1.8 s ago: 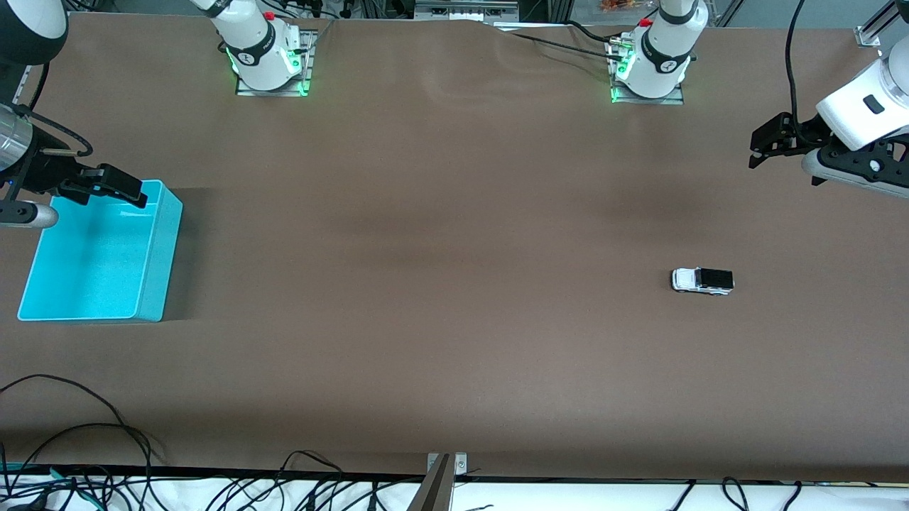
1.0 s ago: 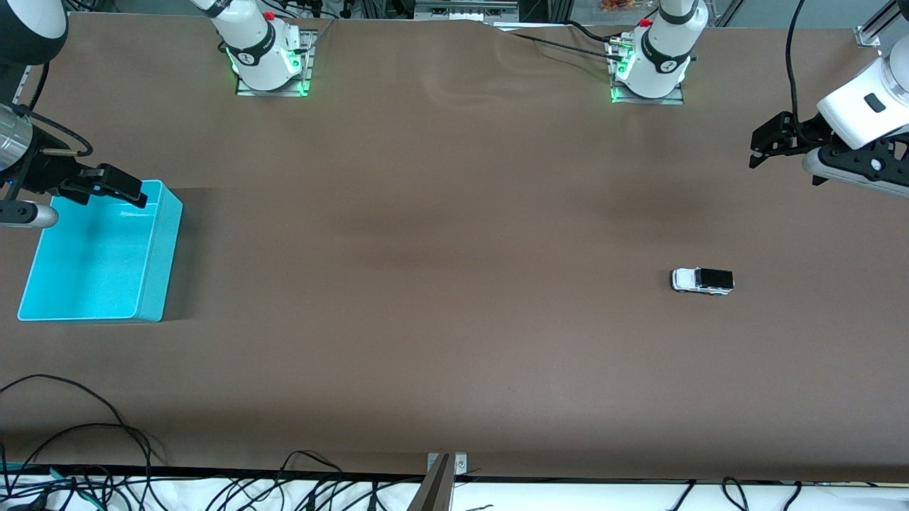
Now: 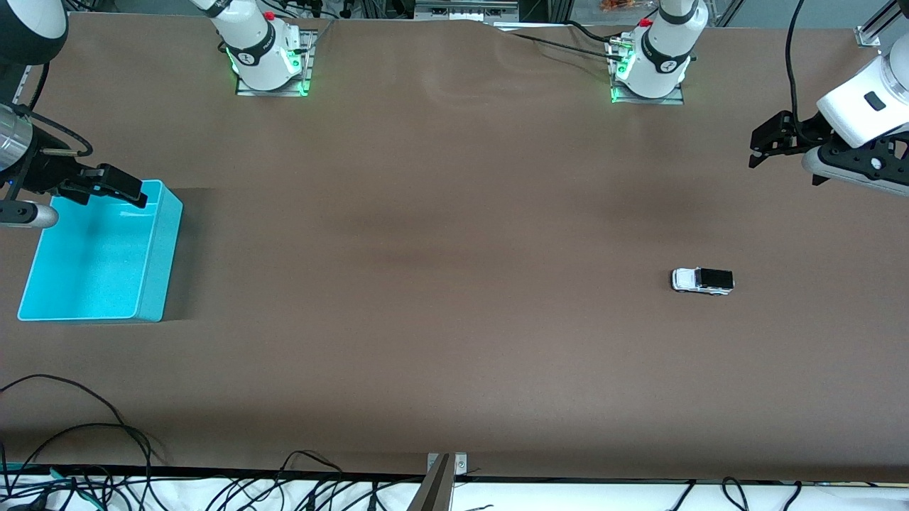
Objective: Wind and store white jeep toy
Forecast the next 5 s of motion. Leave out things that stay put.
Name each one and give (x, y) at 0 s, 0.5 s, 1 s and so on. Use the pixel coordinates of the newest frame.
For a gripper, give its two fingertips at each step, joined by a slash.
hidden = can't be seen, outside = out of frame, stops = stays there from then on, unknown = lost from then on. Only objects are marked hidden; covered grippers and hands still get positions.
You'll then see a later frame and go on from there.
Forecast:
robot's left gripper: (754, 162)/(812, 178) (752, 165)/(809, 180) (750, 166)/(807, 182) (750, 173)/(806, 188) (740, 182)/(794, 198) (748, 192)/(796, 213) (741, 223)/(774, 256) (739, 247)/(754, 287) (722, 255)/(727, 293) (715, 263)/(716, 299) (710, 268)/(710, 291)

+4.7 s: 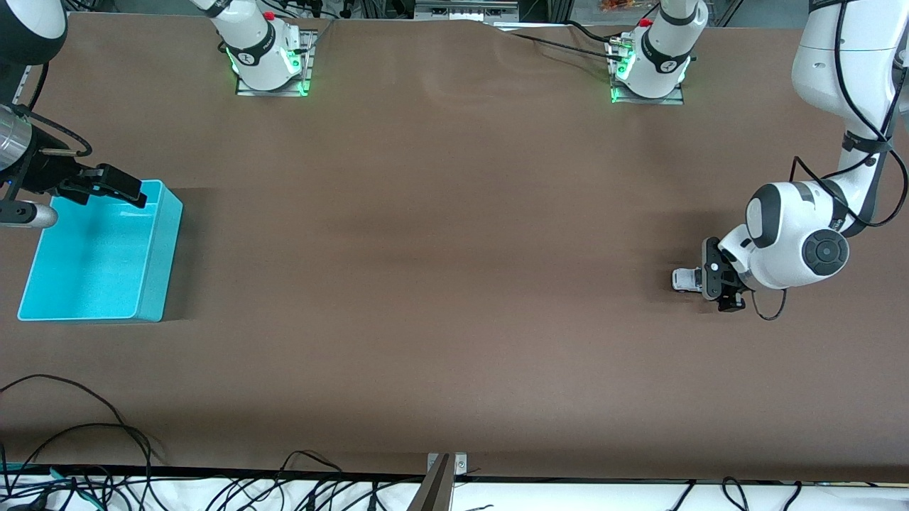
white jeep toy: (703, 281) (705, 280) (707, 280) (738, 277) (776, 275) (798, 271) (815, 268) (806, 267) (750, 268) (648, 271) (522, 275)
robot's left gripper: (714, 263)/(715, 298) (710, 270)/(710, 290) (712, 270)/(712, 290) (750, 269)/(751, 289) (787, 265)/(789, 285) (812, 263)/(814, 282) (828, 259)/(830, 279) (834, 252)/(838, 288) (848, 248)/(854, 286) (817, 235)/(835, 271) (769, 226)/(800, 254)

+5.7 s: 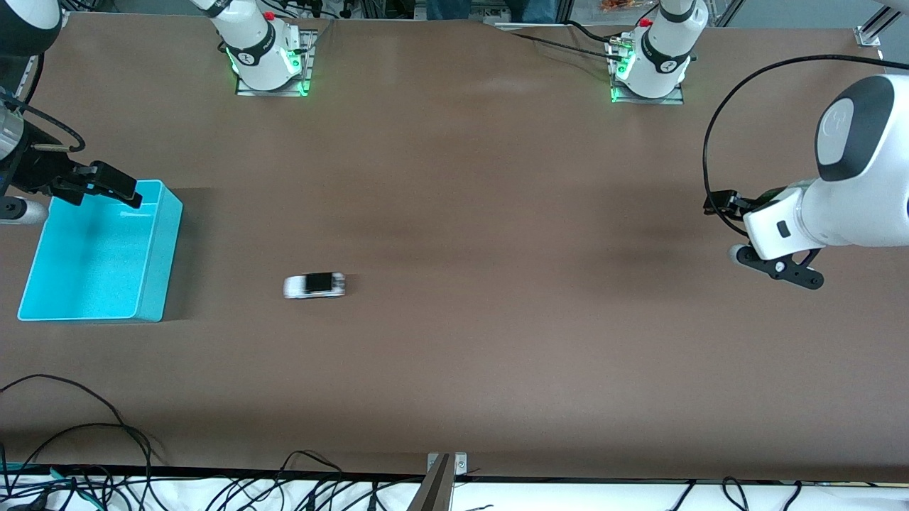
white jeep toy: (315, 285) (197, 294) (190, 294) (190, 294) (190, 294) (190, 294) (190, 294) (190, 294) (190, 294) (190, 294) (183, 291)
robot's left gripper: (710, 208)/(757, 225) (761, 209)/(815, 222) (789, 190)/(846, 198) (766, 172)/(823, 182) (758, 170)/(815, 181) (756, 166)/(812, 177) (773, 170)/(827, 180) (773, 175)/(828, 185) (770, 178)/(825, 189) (778, 178)/(835, 189) (781, 178)/(838, 189)
robot's right gripper: (82, 200)/(136, 203) (82, 200)/(136, 202) (101, 202)/(153, 201) (98, 218)/(151, 197) (131, 268)/(163, 229) (161, 302)/(174, 261) (185, 315)/(188, 277) (192, 314)/(194, 277) (194, 308)/(195, 282) (198, 305)/(199, 285) (187, 304)/(189, 283)

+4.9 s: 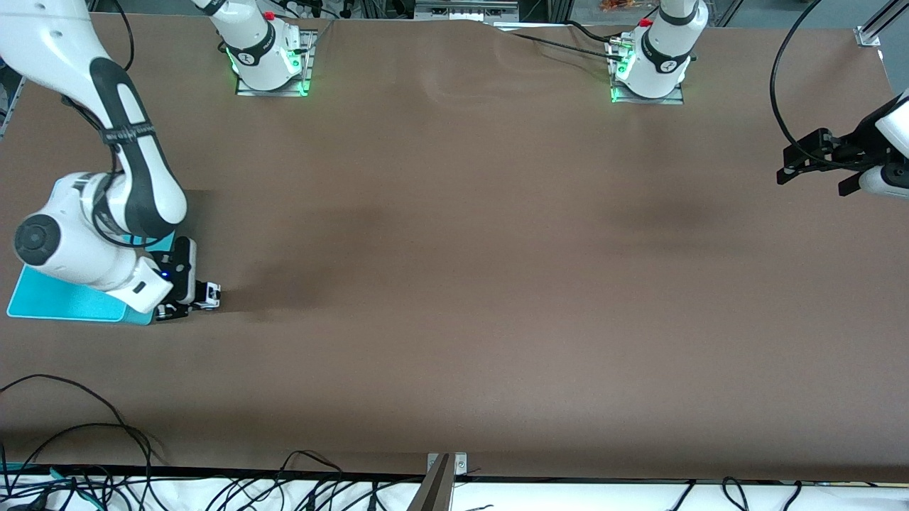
white jeep toy: (190, 295) (153, 274) (98, 233) (107, 219) (104, 220) (112, 226) stops
robot's right gripper: (194, 306)/(195, 285) (152, 285)/(155, 262) (99, 245)/(101, 221) (110, 230)/(112, 209) (105, 231)/(109, 211) (116, 238)/(120, 219) (118, 234)/(121, 215) (107, 244)/(114, 209) (78, 250)/(83, 211) (62, 246)/(83, 203) (48, 231)/(92, 199)

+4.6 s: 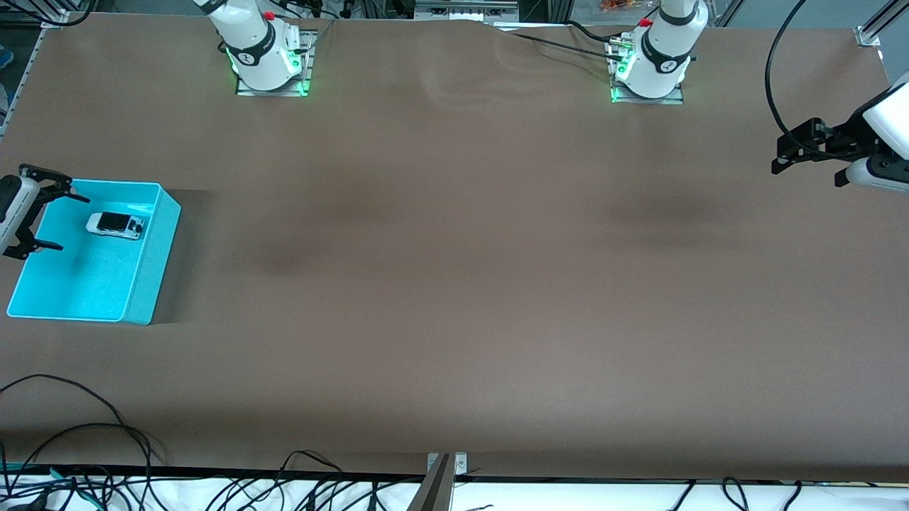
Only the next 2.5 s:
robot's right gripper: (62, 244)/(87, 202) (48, 228)/(95, 201) (69, 215)/(125, 207) (70, 203)/(125, 202) stops

